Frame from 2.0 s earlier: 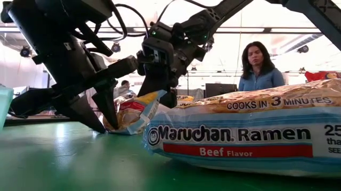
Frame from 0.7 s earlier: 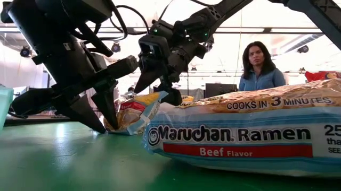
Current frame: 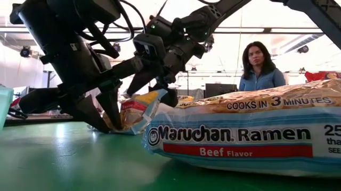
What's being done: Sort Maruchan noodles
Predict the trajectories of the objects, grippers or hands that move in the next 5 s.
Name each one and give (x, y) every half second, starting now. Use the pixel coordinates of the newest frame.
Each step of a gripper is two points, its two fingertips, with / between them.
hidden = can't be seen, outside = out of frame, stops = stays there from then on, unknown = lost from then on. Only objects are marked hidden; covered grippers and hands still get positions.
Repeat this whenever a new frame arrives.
blue and yellow beef ramen packet: (131, 114) (128, 114) (128, 114) (129, 114) (128, 114) (129, 109) (129, 108) (127, 109) (124, 112) (121, 114) (118, 114)
robot's left gripper: (104, 140)/(114, 137) (104, 140)/(115, 137) (105, 140)/(115, 137) (107, 135)/(117, 132) (112, 115)/(121, 110) (115, 69)/(124, 61) (100, 42)/(108, 36) (91, 54)/(102, 47) (108, 64)/(114, 55) (98, 56)/(102, 41) (102, 109)/(111, 103)
robot's right gripper: (130, 93)/(139, 107) (130, 101)/(138, 115) (130, 103)/(136, 112) (135, 106)/(138, 111) (137, 107)/(138, 109) (137, 97)/(138, 99) (139, 86)/(140, 88) (139, 86)/(139, 89) (146, 90)/(146, 93) (144, 99)/(145, 101) (138, 97)/(139, 99)

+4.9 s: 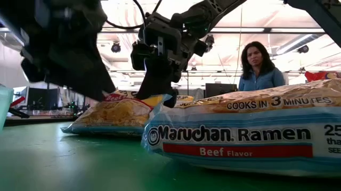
blue and yellow beef ramen packet: (116, 114) (125, 112) (126, 111) (129, 111) (132, 111) (138, 111) (145, 111) (145, 111) (145, 111) (143, 111) (137, 109)
robot's left gripper: (101, 98)/(109, 89) (107, 132)/(120, 129) (110, 136)/(124, 132) (116, 135)/(130, 132) (118, 135)/(132, 131) (124, 135)/(138, 130) (130, 142)/(144, 137) stops
robot's right gripper: (140, 98)/(140, 100) (141, 93)/(141, 96) (161, 62)/(163, 69) (169, 95)/(174, 102) (168, 95)/(174, 105) (176, 105)/(182, 114) (173, 100)/(178, 112) (167, 105)/(172, 114) (177, 117)/(180, 124) (167, 110)/(172, 117) (154, 105)/(157, 118)

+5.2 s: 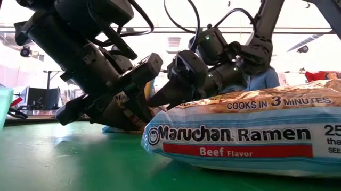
robot's left gripper: (130, 143)/(143, 137) (130, 142)/(144, 137) (135, 132)/(149, 127) (133, 115)/(144, 111) (136, 78)/(139, 73) (128, 78)/(129, 78) (118, 85)/(119, 89) (123, 86)/(120, 92) (139, 85)/(132, 92) (148, 89)/(142, 99) (142, 99)/(135, 108)
robot's right gripper: (148, 105)/(151, 120) (147, 107)/(148, 118) (149, 110)/(150, 119) (152, 116)/(152, 123) (156, 122)/(156, 129) (156, 122)/(156, 129) (155, 120)/(155, 127) (153, 119)/(154, 126) stops

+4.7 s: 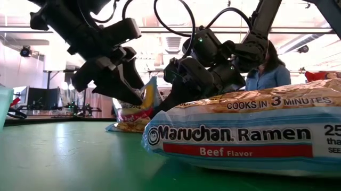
blue and yellow beef ramen packet: (135, 108) (133, 108) (133, 108) (134, 106) (116, 69) (93, 23) hidden hidden hidden hidden hidden
robot's left gripper: (145, 94)/(139, 104) (142, 100)/(134, 108) (142, 100)/(138, 104) (141, 101)/(141, 101) (147, 74)/(147, 74) outside outside outside outside outside outside
robot's right gripper: (152, 119)/(152, 125) (151, 117)/(151, 123) (151, 117)/(151, 123) (165, 110)/(163, 118) (190, 104)/(186, 112) (206, 117)/(201, 123) (206, 117)/(200, 123) (203, 115)/(198, 121) (202, 114)/(197, 121) (200, 113)/(196, 120) (201, 111)/(197, 119)

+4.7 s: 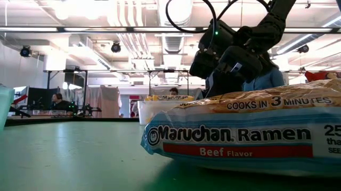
blue and yellow beef ramen packet: (257, 130) (257, 130) (257, 130) (257, 130) (250, 126) (220, 121) (203, 120) (205, 119) (207, 119) (210, 120) (215, 113)
robot's left gripper: outside outside (33, 29)/(46, 6) (85, 23)/outside (109, 6)/outside (118, 7)/outside (164, 45)/(182, 24) (169, 68)/(185, 57) (162, 79)/(177, 72) (169, 85)/(185, 74) (167, 95)/(181, 82)
robot's right gripper: (201, 113)/(196, 120) (210, 95)/(205, 108) (294, 52)/(278, 83) outside outside/(322, 110) (230, 118)/(226, 118) (233, 101)/(222, 97) (221, 93)/(227, 99) (232, 118)/(233, 118) (225, 86)/(225, 90) (235, 122)/(234, 122)

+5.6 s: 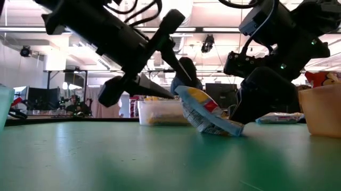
blue and yellow beef ramen packet: (209, 112) (211, 110) (206, 112) (202, 114) (201, 107) (189, 77) (137, 10) hidden hidden hidden hidden
teal plastic container: (3, 108) (3, 108) (3, 108) (3, 108) (3, 108) (3, 108) (3, 108) (3, 108) (3, 108) (3, 108) (12, 111)
robot's left gripper: (174, 96)/(188, 81) (189, 107)/(209, 85) (187, 111)/(210, 91) (191, 120)/(209, 106) (195, 117)/(205, 109) (197, 81)/(205, 69) outside outside outside outside outside
robot's right gripper: (231, 132)/(230, 132) (232, 133)/(231, 132) (232, 133)/(230, 132) (231, 133)/(230, 132) (239, 112)/(237, 113) (244, 97)/(240, 99) (250, 111)/(246, 112) (250, 111)/(247, 112) (248, 110)/(247, 112) stops

